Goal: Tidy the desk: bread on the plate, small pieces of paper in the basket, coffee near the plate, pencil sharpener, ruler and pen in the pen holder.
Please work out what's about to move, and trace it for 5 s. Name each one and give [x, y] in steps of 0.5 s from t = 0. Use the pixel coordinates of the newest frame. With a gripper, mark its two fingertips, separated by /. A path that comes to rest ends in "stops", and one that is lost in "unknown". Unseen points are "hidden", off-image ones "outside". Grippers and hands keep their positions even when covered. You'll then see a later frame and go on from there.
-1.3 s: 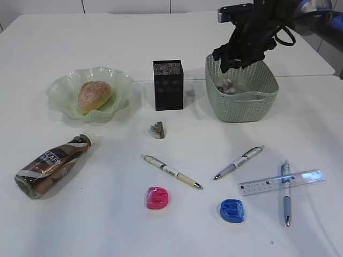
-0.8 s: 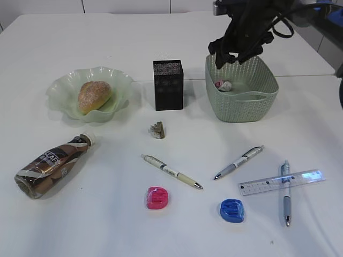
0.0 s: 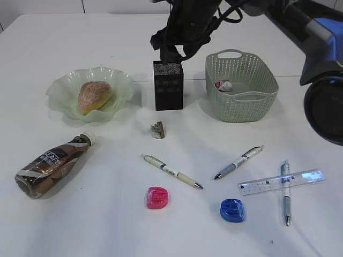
robot's right gripper: [177, 59]/[197, 53] [163, 66]/[183, 58] [166, 88]/[186, 80] [148, 95]/[167, 86] [156, 110]/[173, 100] [153, 125]/[170, 114] [155, 127]/[171, 117] [155, 130]/[169, 122] [154, 129]/[168, 121] [155, 132]/[167, 125] [160, 130]/[162, 128]

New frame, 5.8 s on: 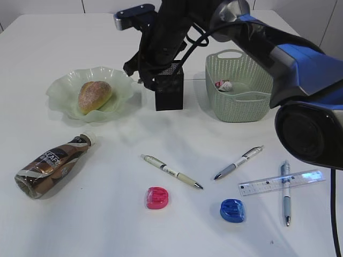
grey-brown crumpled paper: [146, 81] [175, 64] [231, 54] [230, 54] hidden hidden hidden hidden hidden hidden hidden
robot's right gripper: [153, 83]/[154, 82] [178, 64]/[179, 64] [237, 55]/[238, 54] [237, 55]/[238, 54] [232, 56]/[249, 53] [234, 51]/[253, 47] [247, 14]/[267, 11] [261, 23]/[283, 19] outside outside outside

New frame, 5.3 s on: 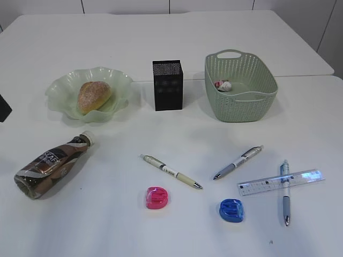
robot's left gripper: outside/[3, 112] [6, 113]/[28, 121] [27, 120]/[47, 129] [44, 120]/[63, 130] [49, 136]/[68, 145] [53, 140]/[72, 150] [55, 151]/[75, 161] [57, 144]/[78, 153] [56, 145]/[76, 154] [55, 148]/[76, 156] [57, 155]/[75, 162]

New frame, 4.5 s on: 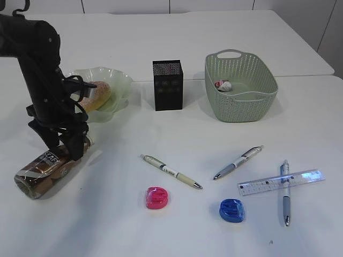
brown coffee bottle: [53, 166] [52, 166] [53, 166] [57, 162] [59, 144] [51, 122] [39, 107] [25, 114] [30, 135] [33, 127] [27, 117]
robot's left gripper: [55, 147]/[76, 156] [57, 155]/[75, 162] [60, 157]/[71, 161] [66, 158]/[76, 161] [69, 133]/[80, 136] [65, 102]/[77, 105] [54, 86]/[66, 89] [28, 101]/[41, 104] [38, 127]/[52, 129] [37, 115]/[51, 117] [23, 103]/[38, 104]

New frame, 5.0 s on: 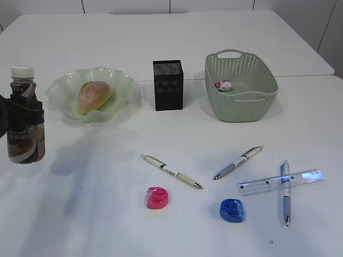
brown coffee bottle: [26, 118] [39, 112] [36, 111] [44, 111] [46, 111] [50, 110] [55, 114] [58, 121] [60, 126] [61, 129] [61, 130]
robot's left gripper: [24, 106]/[39, 107] [37, 98]/[52, 99] [31, 99]/[45, 98] [40, 100]/[54, 99] [40, 99]/[55, 98] [41, 89]/[56, 89] [52, 101]/[66, 102] [56, 111]/[69, 112] [58, 118]/[71, 119] [56, 118]/[73, 119] [53, 118]/[74, 120]

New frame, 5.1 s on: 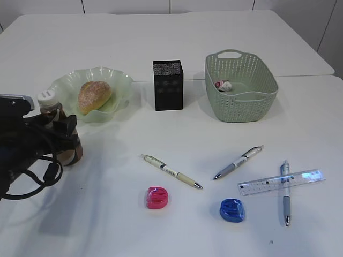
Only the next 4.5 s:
robot's left gripper: [52, 118]/[75, 119] [46, 106]/[74, 107] [30, 70]/[60, 70] [36, 51]/[67, 53] [46, 47]/[77, 56] [21, 46]/[53, 55] [9, 79]/[43, 83] [3, 113]/[32, 112] [21, 115]/[47, 113] [18, 99]/[43, 99]

